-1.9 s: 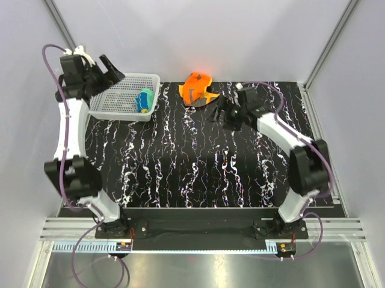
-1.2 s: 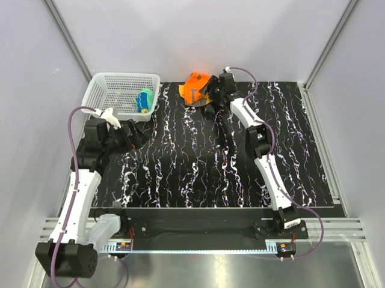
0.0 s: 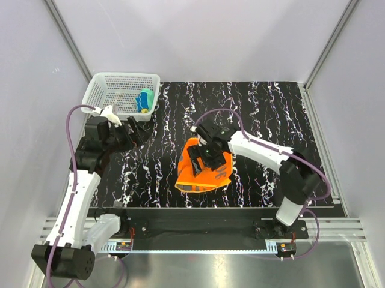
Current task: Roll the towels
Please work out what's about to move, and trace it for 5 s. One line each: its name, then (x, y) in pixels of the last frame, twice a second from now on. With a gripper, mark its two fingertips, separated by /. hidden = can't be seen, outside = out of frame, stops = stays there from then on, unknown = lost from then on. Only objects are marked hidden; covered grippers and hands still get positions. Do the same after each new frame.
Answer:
orange and grey towel: (204, 166) (204, 166) (204, 166) (204, 166) (204, 166) (200, 169) (190, 165) stops
robot's left gripper: (132, 141)/(150, 135) (173, 150)/(191, 154) (215, 166)/(230, 177) (227, 170)/(235, 176) (229, 169)/(229, 169) (211, 132)/(211, 132) (138, 168)/(157, 161) (148, 175)/(163, 168) (156, 189)/(169, 181) (169, 180)/(172, 178) (166, 179)/(166, 179)
robot's right gripper: (195, 174)/(211, 169) (240, 154)/(258, 162) (260, 156)/(277, 168) (261, 159)/(277, 171) (261, 161)/(278, 173) (258, 156)/(273, 167) (236, 164)/(250, 173) (224, 168)/(237, 176) (222, 173)/(232, 180) (222, 178)/(225, 180) (224, 175)/(224, 175)

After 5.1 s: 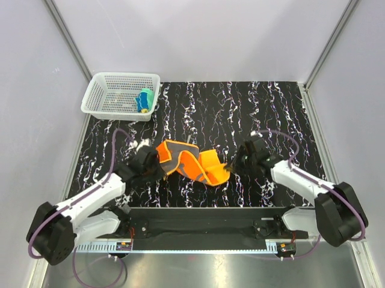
orange and grey towel: (192, 163) (201, 157) (205, 157) (206, 158) (205, 158) (205, 158) (205, 158) (203, 160) (202, 161) (202, 161) (202, 156)
robot's left gripper: (165, 174)/(165, 174) (173, 118)/(173, 118) (164, 143)/(166, 143) (148, 173)/(164, 169) (143, 191)/(157, 184) (145, 177)/(154, 171) (150, 172)/(150, 172) (146, 175)/(146, 175) (147, 175)/(147, 175) (147, 175)/(147, 175) (147, 168)/(147, 168)
robot's right gripper: (225, 168)/(225, 168) (252, 110)/(252, 110) (258, 144)/(258, 144) (251, 163)/(264, 177) (250, 173)/(263, 188) (249, 172)/(262, 186) (250, 174)/(258, 184) (255, 177)/(264, 187) (251, 183)/(259, 190) (254, 185)/(254, 185) (255, 173)/(255, 173)

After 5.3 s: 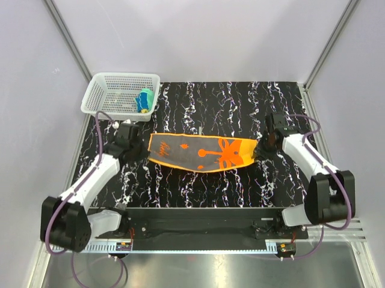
robot's left gripper: (149, 154)/(149, 154) (154, 141)/(154, 141) (154, 135)/(154, 135) (150, 137)/(150, 137) (141, 150)/(153, 143) (149, 149)/(157, 144) (152, 146)/(152, 146) (149, 147)/(149, 147) (146, 147)/(146, 146) (139, 145)/(150, 139) (155, 141)/(167, 137)
robot's right gripper: (254, 158)/(254, 158) (252, 146)/(252, 147) (251, 143)/(252, 143) (247, 137)/(258, 144) (259, 141)/(271, 150) (254, 144)/(263, 152) (253, 149)/(256, 151) (253, 151)/(253, 151) (256, 156)/(256, 156) (255, 151)/(266, 161) (255, 157)/(257, 158)

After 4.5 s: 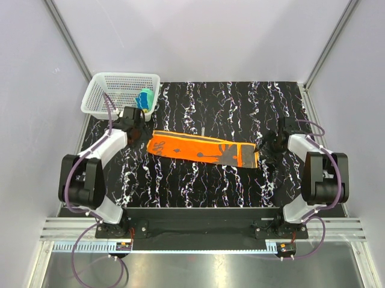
robot's left gripper: (139, 144)/(149, 138) (164, 142)/(176, 139) (209, 155)/(220, 156) (211, 157)/(221, 158) (206, 156)/(215, 158) (213, 160)/(223, 163) (242, 158)/(249, 162) (249, 165)/(259, 171) (251, 171)/(254, 174) (235, 168)/(235, 168) (231, 159)/(231, 159)
robot's right gripper: (255, 152)/(266, 161) (255, 158)/(256, 158) (258, 163)/(258, 163) (242, 161)/(242, 161) (228, 161)/(235, 163) (225, 144)/(238, 148) (251, 136)/(262, 143) (256, 141)/(266, 149) (258, 141)/(268, 150) (257, 144)/(267, 153) (256, 145)/(266, 154)

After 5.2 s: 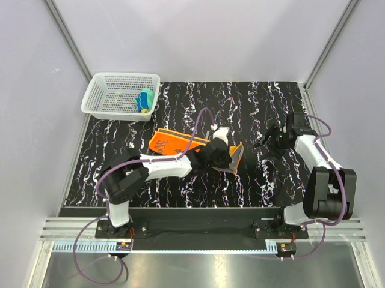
orange and grey towel: (196, 151) (194, 150) (195, 148) (205, 150) (208, 151) (208, 153) (208, 153) (207, 153) (204, 150) stops
robot's left gripper: (231, 160)/(231, 160) (220, 166)/(220, 166) (226, 163)/(228, 163) (227, 163)/(236, 164) (233, 175)/(246, 183) (236, 175)/(249, 184) (241, 177)/(241, 177) (233, 178)/(233, 178) (227, 170)/(228, 170) (228, 164)/(229, 164) (223, 167)/(224, 166)
robot's right gripper: (255, 146)/(264, 155) (238, 155)/(245, 164) (230, 159)/(234, 163) (243, 165)/(244, 165) (246, 173)/(247, 173) (243, 175)/(243, 176) (242, 174)/(243, 176) (249, 161)/(263, 173) (251, 159)/(264, 171) (244, 168)/(254, 180) (234, 164)/(242, 175)

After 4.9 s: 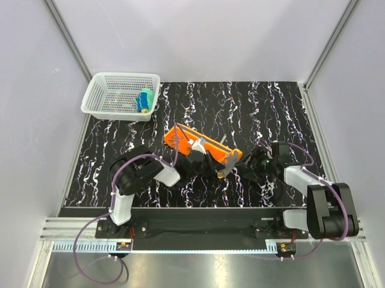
orange and grey towel: (203, 149) (201, 148) (202, 149) (206, 150) (208, 153) (208, 154) (208, 154) (206, 153) (207, 154) (209, 154) (210, 155)
robot's left gripper: (224, 167)/(224, 166) (222, 165)/(225, 163) (212, 166)/(220, 166) (225, 168)/(239, 177) (232, 174)/(233, 175) (231, 175)/(231, 175) (225, 174)/(225, 174) (220, 169)/(220, 169) (224, 171)/(225, 171) (227, 171)/(227, 171) (225, 171)/(227, 168)
robot's right gripper: (236, 164)/(244, 175) (225, 160)/(230, 165) (229, 162)/(230, 163) (234, 167)/(235, 168) (234, 169)/(236, 170) (237, 152)/(252, 160) (260, 140)/(274, 151) (242, 161)/(250, 172) (234, 164)/(241, 173) (228, 163)/(235, 170) (231, 165)/(232, 166)

